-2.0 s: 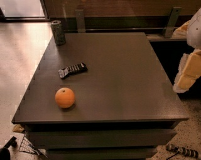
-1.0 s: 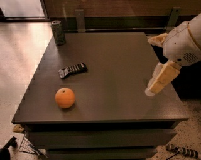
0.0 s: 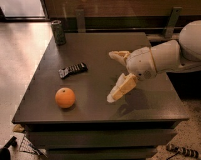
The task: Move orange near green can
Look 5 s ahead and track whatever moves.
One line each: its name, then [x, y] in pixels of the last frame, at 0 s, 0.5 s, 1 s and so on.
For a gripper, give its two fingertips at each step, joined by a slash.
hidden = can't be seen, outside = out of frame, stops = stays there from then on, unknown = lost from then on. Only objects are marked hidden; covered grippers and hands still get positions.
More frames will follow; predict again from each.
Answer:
orange: [65, 98] [65, 98] [65, 98] [65, 98] [65, 98] [65, 98] [65, 97] [65, 97] [64, 97] [66, 86] [71, 63]
robot gripper: [109, 100]/[110, 54] [103, 102]/[104, 57] [97, 104]/[100, 60] [86, 108]/[89, 64] [74, 112]/[77, 69] [65, 116]/[68, 75] [55, 109]/[57, 88] [55, 108]/[57, 90] [54, 107]/[56, 91] [56, 96]/[58, 81] [62, 70]/[64, 58]

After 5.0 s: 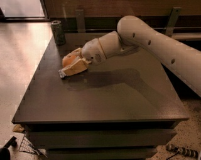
orange: [71, 63] [75, 46] [80, 33] [83, 30] [84, 31] [84, 30] [82, 29] [81, 33] [80, 36] [78, 38] [77, 38]
robot gripper: [62, 70]/[64, 58] [66, 53]/[69, 43] [71, 38]/[75, 30] [74, 35]/[78, 28] [75, 34]/[79, 28] [75, 34]/[79, 27] [73, 32]/[77, 27] [73, 35]/[76, 30] [72, 38]/[76, 33] [70, 40]/[74, 35] [69, 40]/[73, 35]

